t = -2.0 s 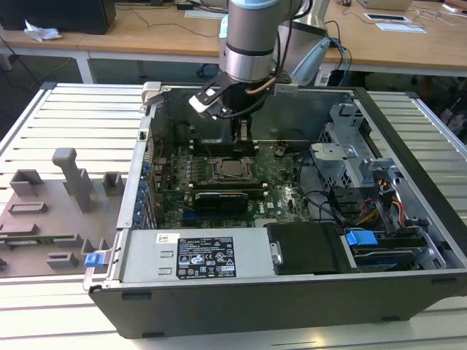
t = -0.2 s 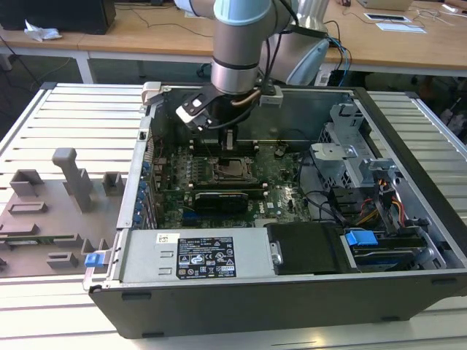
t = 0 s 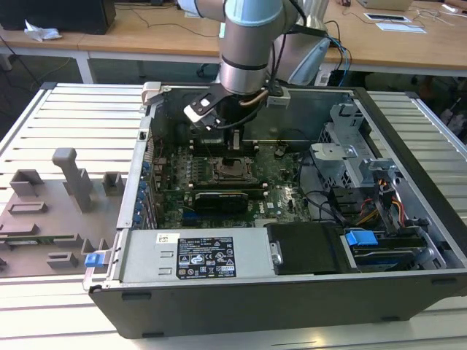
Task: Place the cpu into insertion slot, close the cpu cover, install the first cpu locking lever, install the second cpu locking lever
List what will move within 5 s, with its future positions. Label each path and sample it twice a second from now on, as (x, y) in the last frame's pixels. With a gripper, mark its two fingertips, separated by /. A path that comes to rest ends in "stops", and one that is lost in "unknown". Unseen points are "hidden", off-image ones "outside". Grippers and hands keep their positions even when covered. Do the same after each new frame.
gripper: (228, 165)/(228, 165) (234, 165)/(234, 165) (234, 160)/(234, 160) (235, 152)/(235, 152) stops

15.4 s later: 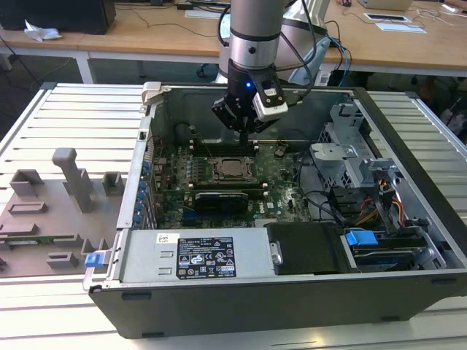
gripper: (243, 146)/(243, 146) (243, 146)/(243, 146) (243, 146)/(243, 146) (242, 146)/(242, 146) (236, 146)/(236, 146) (227, 146)/(227, 146) (218, 147)/(218, 147) (213, 147)/(213, 147) (212, 147)/(211, 147) (210, 146)/(210, 146) (200, 146)/(199, 146)

